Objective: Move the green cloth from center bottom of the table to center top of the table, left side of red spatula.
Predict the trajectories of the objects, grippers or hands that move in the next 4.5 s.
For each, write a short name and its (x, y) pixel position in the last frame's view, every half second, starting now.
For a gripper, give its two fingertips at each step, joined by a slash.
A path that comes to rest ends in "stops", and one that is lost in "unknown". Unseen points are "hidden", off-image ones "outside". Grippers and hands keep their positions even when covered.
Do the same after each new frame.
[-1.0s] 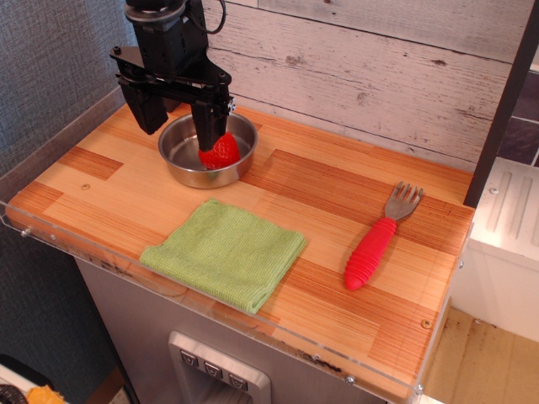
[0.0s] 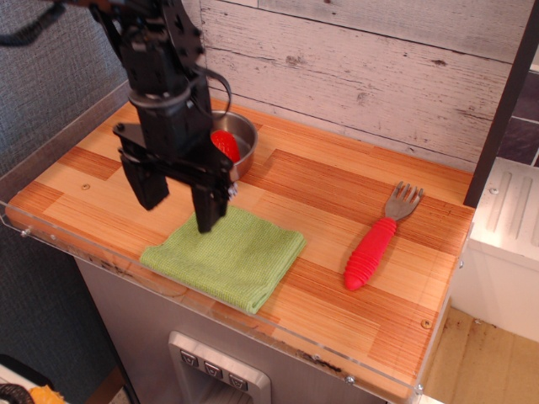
green cloth: (226, 253) (226, 254) (226, 255) (242, 244) (308, 197) (336, 176) (339, 181) stops
black robot gripper: (151, 208)/(205, 231) (187, 237)/(242, 263) (206, 257)/(258, 284) (224, 244)/(275, 269) (289, 199)/(339, 221) (318, 175)/(368, 193) (324, 174)/(376, 193) (317, 141)/(372, 160) (254, 116)/(314, 138) (180, 121)/(238, 140)

